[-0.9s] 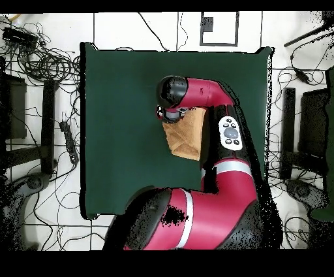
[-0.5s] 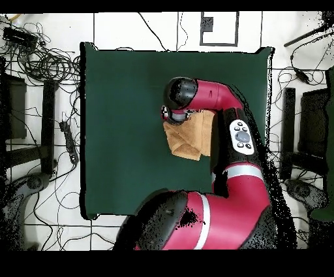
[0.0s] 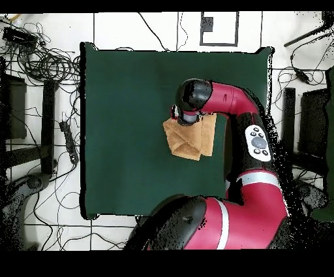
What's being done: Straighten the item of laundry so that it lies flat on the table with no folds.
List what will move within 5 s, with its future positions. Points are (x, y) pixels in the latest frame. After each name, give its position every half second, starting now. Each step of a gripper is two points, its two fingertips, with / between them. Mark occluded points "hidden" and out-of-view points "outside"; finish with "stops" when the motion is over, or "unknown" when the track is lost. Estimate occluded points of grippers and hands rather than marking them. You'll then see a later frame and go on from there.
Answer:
gripper: (181, 120)/(188, 121) (185, 122)/(185, 122) (177, 122)/(177, 122) (171, 125)/(171, 125) (171, 124)/(171, 124) (169, 124)/(169, 124) (169, 122)/(169, 122) (167, 121)/(167, 121) (164, 121)/(164, 121) (163, 121)/(163, 121) (160, 121)/(160, 121)

